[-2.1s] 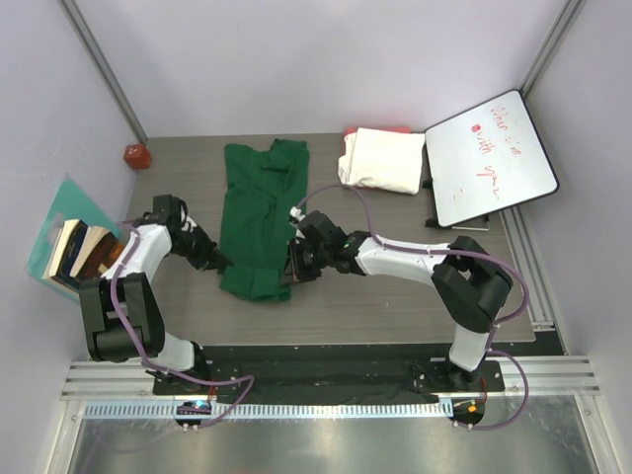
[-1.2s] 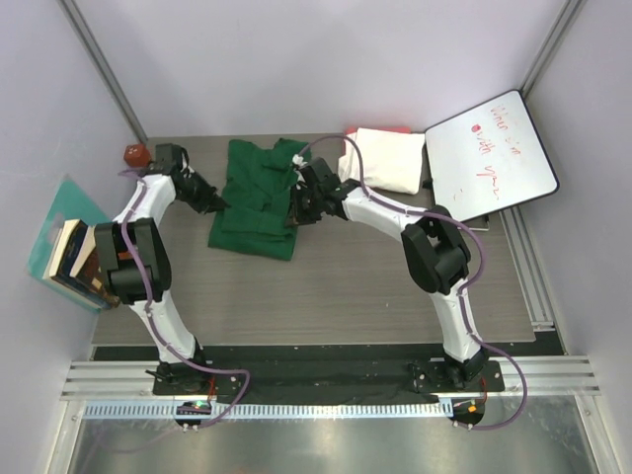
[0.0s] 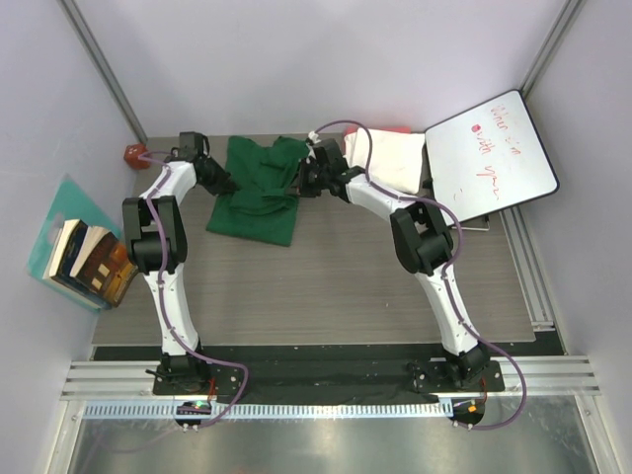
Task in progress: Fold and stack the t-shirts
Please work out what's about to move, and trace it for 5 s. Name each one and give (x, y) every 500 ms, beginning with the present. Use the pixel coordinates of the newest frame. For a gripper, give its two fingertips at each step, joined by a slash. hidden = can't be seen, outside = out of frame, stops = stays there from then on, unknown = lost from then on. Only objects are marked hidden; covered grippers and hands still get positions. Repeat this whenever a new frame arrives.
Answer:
green t-shirt: (260, 191) (259, 189) (259, 189) (260, 191) (262, 196) (264, 201) (268, 213) (279, 241) (286, 263) stops
robot's left gripper: (237, 188)/(237, 188) (235, 186)/(235, 186) (227, 181)/(228, 180) (211, 173)/(221, 162) (236, 217)/(240, 213) (246, 229)/(246, 229) (258, 262)/(258, 262) (277, 309)/(280, 309) (271, 287)/(285, 284) (271, 309)/(275, 308) (273, 309)/(274, 309)
robot's right gripper: (286, 194)/(287, 194) (280, 185)/(288, 187) (293, 187)/(301, 191) (305, 201)/(315, 205) (266, 217)/(275, 217) (281, 228)/(281, 228) (312, 258)/(312, 258) (333, 302)/(336, 301) (324, 269)/(333, 267) (319, 296)/(325, 294) (310, 293)/(317, 290)

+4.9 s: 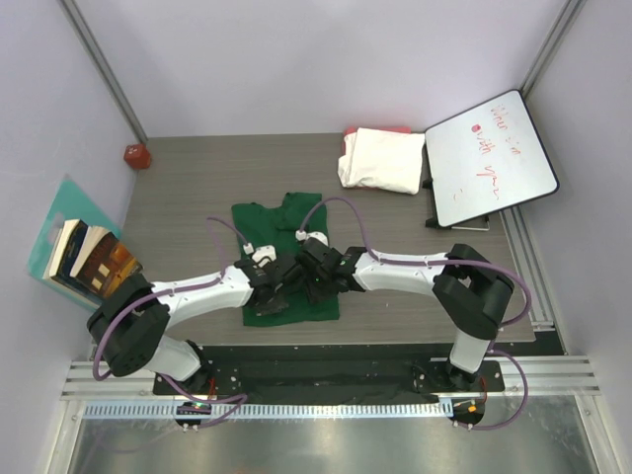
green t-shirt: (286, 263) (278, 261) (271, 260) (271, 260) (271, 260) (268, 258) (262, 256) (270, 260) stops
robot's left gripper: (273, 309)/(274, 309) (273, 310)/(273, 310) (277, 307)/(277, 307) (277, 307)/(277, 307) (276, 306)/(286, 303) (262, 288)/(278, 284) (270, 289)/(270, 289) (252, 261)/(252, 261) (243, 240)/(243, 240) (221, 252)/(240, 243) (231, 281)/(252, 270)
robot's right gripper: (309, 297)/(317, 294) (300, 277)/(307, 274) (295, 242)/(301, 240) (265, 215)/(272, 213) (289, 233)/(295, 231) (305, 277)/(305, 277) (299, 276)/(299, 276) (306, 284)/(306, 284) (309, 286)/(309, 286) stops

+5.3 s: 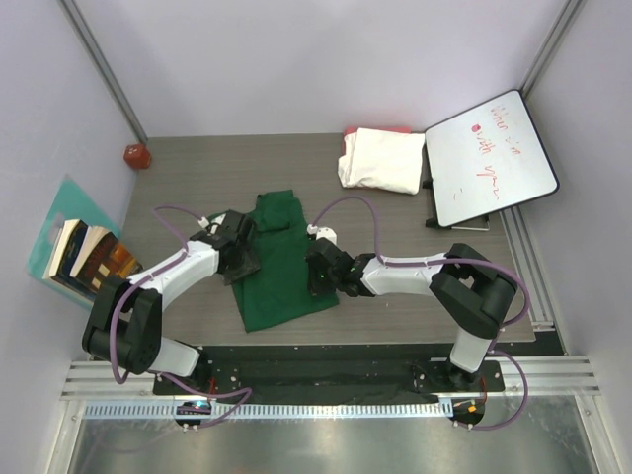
green t-shirt: (274, 262) (274, 262) (273, 262) (276, 263) (279, 264) (280, 260) (281, 256) (282, 252) (286, 253) (289, 255) (291, 256)
robot's left gripper: (237, 278)/(253, 270) (249, 275)/(249, 275) (237, 269)/(237, 269) (222, 286)/(246, 275) (231, 285)/(249, 276) (262, 299)/(264, 298) (254, 301)/(255, 301) (250, 279)/(266, 275) (241, 267)/(261, 262) (235, 286)/(260, 277) (244, 299)/(267, 289)
robot's right gripper: (311, 286)/(311, 286) (311, 286)/(311, 286) (309, 285)/(309, 285) (312, 285)/(314, 284) (312, 258)/(313, 258) (310, 245)/(310, 245) (307, 240)/(307, 240) (320, 228)/(320, 228) (329, 243)/(329, 243) (341, 240)/(350, 240) (341, 287)/(350, 286)

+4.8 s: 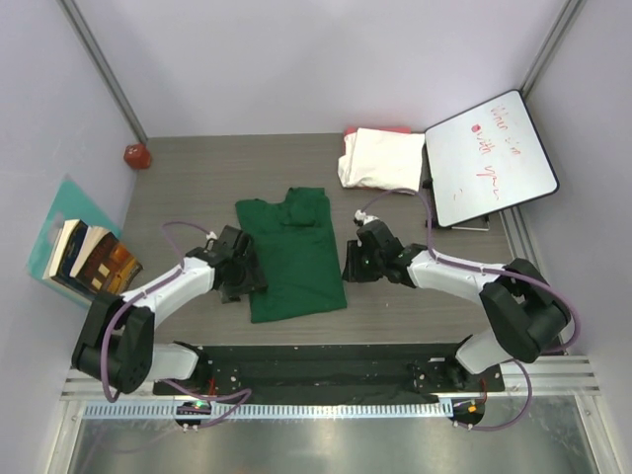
green t-shirt: (291, 256) (291, 256) (291, 256) (291, 256) (291, 256) (291, 256) (292, 257) (294, 260) (292, 251) (288, 225) (293, 210)
robot's left gripper: (241, 297)/(264, 288) (248, 301)/(270, 290) (253, 303)/(272, 292) (255, 302)/(273, 292) (257, 302)/(273, 292) (257, 302)/(274, 293) (265, 303)/(277, 296) (269, 303)/(269, 302) (261, 291)/(261, 291) (251, 244)/(254, 243) (255, 197)/(260, 195)
robot's right gripper: (344, 275)/(353, 275) (335, 288)/(344, 288) (329, 289)/(338, 289) (342, 295)/(354, 295) (339, 290)/(350, 292) (331, 288)/(340, 289) (324, 290)/(330, 291) (336, 297)/(336, 297) (332, 284)/(332, 284) (318, 231)/(319, 231) (319, 213)/(319, 213)

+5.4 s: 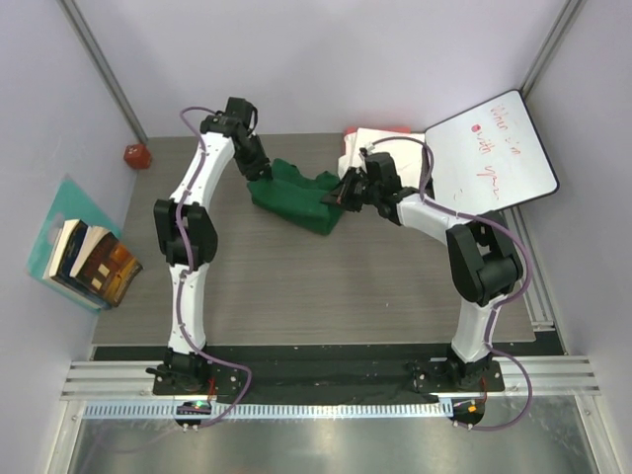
green t-shirt: (297, 197) (300, 197) (302, 197) (303, 195) (303, 192) (305, 191) (305, 191) (298, 203) (294, 231) (294, 248) (290, 250)
robot's left gripper: (266, 180)/(272, 177) (275, 181)/(286, 174) (278, 168)/(288, 159) (276, 168)/(285, 159) (255, 169)/(264, 159) (258, 157)/(263, 152) (300, 195)/(302, 194) (294, 208)/(296, 208) (290, 249)/(294, 247) (273, 211)/(293, 205) (272, 241)/(277, 240)
robot's right gripper: (324, 200)/(324, 200) (328, 204)/(328, 204) (338, 195)/(340, 199) (339, 181)/(340, 187) (349, 185)/(350, 191) (354, 167)/(358, 172) (321, 175)/(324, 177) (325, 202)/(327, 204) (323, 231)/(326, 231) (327, 201)/(333, 202) (333, 235)/(337, 236)

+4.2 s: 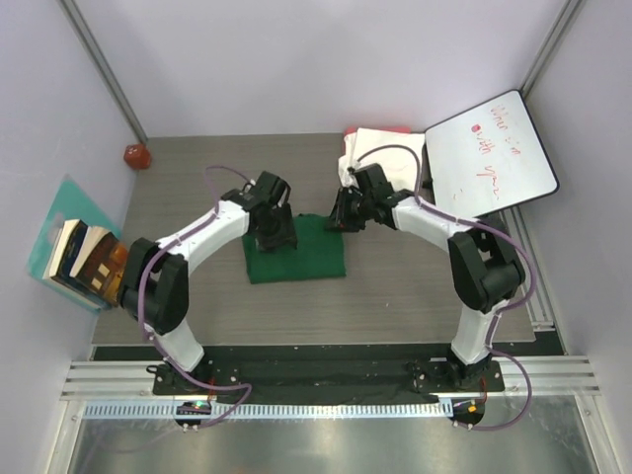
green t-shirt: (294, 248) (294, 248) (284, 252) (280, 256) (280, 256) (280, 256) (280, 256) (280, 256) (271, 259) (272, 258) (264, 251)
robot's left gripper: (277, 250)/(295, 245) (278, 218)/(290, 215) (259, 251)/(262, 251) (241, 255)/(262, 250) (225, 239)/(249, 228) (231, 278)/(255, 261) (234, 278)/(257, 261) (236, 279)/(258, 263) (238, 281)/(259, 266) (241, 278)/(262, 264) (227, 276)/(252, 261)
robot's right gripper: (326, 227)/(332, 228) (334, 219)/(339, 220) (328, 238)/(332, 239) (324, 239)/(329, 240) (343, 236)/(350, 239) (329, 225)/(337, 232) (328, 237)/(333, 247) (312, 241)/(319, 248) (293, 247)/(301, 253) (288, 258)/(289, 259) (284, 242)/(285, 243)

